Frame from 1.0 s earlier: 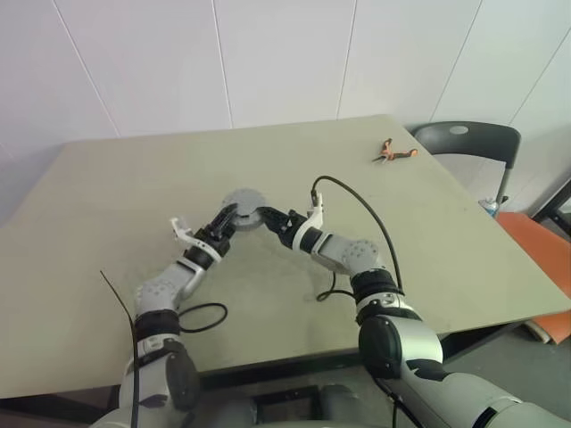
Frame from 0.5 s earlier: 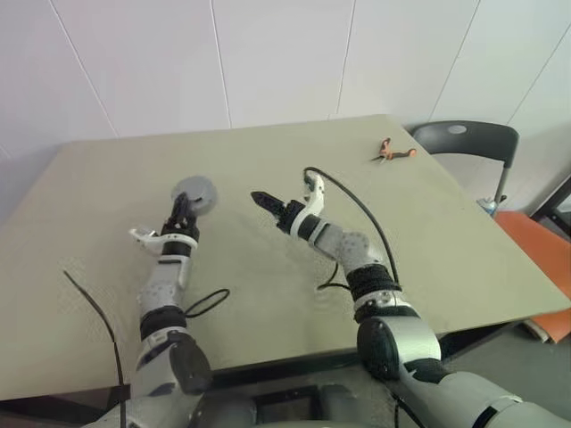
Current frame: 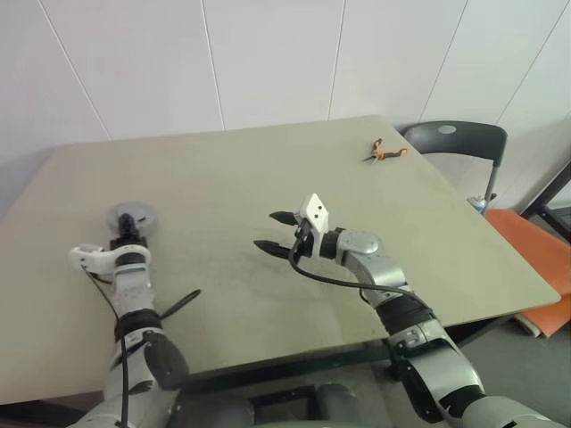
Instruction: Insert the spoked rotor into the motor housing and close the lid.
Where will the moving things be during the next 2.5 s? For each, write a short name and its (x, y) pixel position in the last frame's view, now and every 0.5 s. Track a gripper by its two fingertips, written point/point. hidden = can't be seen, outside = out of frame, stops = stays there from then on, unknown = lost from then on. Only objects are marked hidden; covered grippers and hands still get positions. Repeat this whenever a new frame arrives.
round gray motor housing: (132, 219) (118, 230) (115, 237) (114, 242) stops
left gripper: (129, 223)/(126, 214) (116, 232)/(112, 223) (147, 222)/(163, 221) (190, 214)/(223, 224) (200, 211)/(230, 226) (200, 214)/(230, 230)
right gripper: (253, 242)/(269, 215) (253, 248)/(266, 219) (263, 238)/(278, 211) (280, 224)/(300, 203) (290, 217)/(312, 198) (281, 236)/(301, 215)

